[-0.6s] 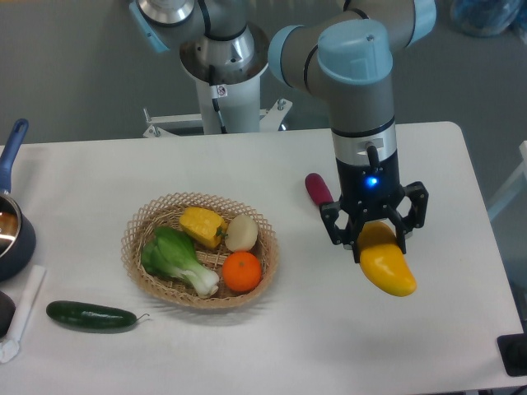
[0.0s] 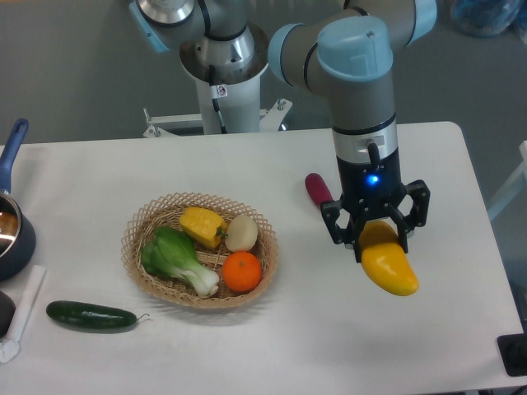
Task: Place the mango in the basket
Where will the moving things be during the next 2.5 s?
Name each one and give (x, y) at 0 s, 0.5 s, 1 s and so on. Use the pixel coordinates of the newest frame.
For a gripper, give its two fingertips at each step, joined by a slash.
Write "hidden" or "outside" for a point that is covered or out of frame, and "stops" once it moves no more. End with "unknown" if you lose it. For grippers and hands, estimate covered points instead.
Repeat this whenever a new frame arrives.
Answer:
yellow mango: (387, 258) (365, 256) (298, 260) (250, 260) (236, 257) (221, 253)
gripper: (397, 252)/(366, 258) (387, 249)/(356, 255) (305, 255)/(278, 255) (257, 257)/(232, 254) (238, 253)/(213, 248) (246, 252)/(204, 243)

